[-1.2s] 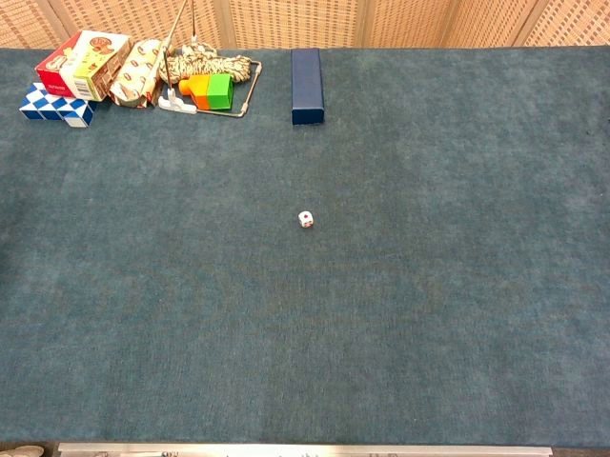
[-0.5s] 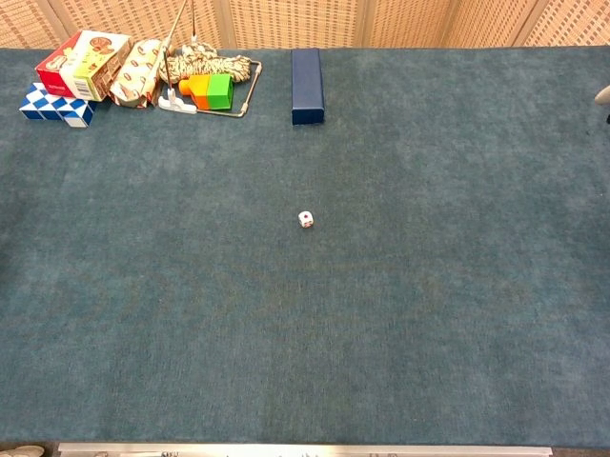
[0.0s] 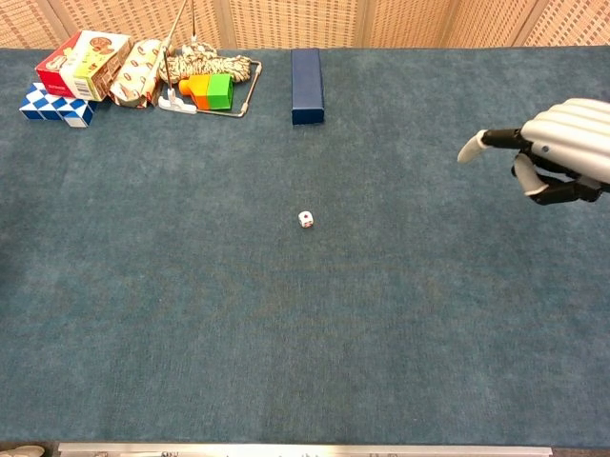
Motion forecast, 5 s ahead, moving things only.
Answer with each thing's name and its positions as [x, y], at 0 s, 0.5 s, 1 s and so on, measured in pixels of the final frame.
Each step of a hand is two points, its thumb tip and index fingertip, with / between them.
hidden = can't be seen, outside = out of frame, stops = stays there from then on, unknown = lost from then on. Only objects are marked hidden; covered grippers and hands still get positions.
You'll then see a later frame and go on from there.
small white die: [306, 219] [306, 219] [306, 219] [306, 219] [304, 218] [297, 212] [292, 203] [292, 199] [293, 192] [296, 190] [297, 189]
white robot hand: [519, 160]/[460, 159] [443, 190]/[393, 195] [388, 208]/[346, 215] [361, 219]/[326, 228] [347, 219]/[315, 228] [331, 209]/[300, 217] [321, 199]/[290, 207] [319, 197]/[289, 205] [316, 186]/[288, 194] [330, 156]/[299, 162] [435, 101]/[394, 90]

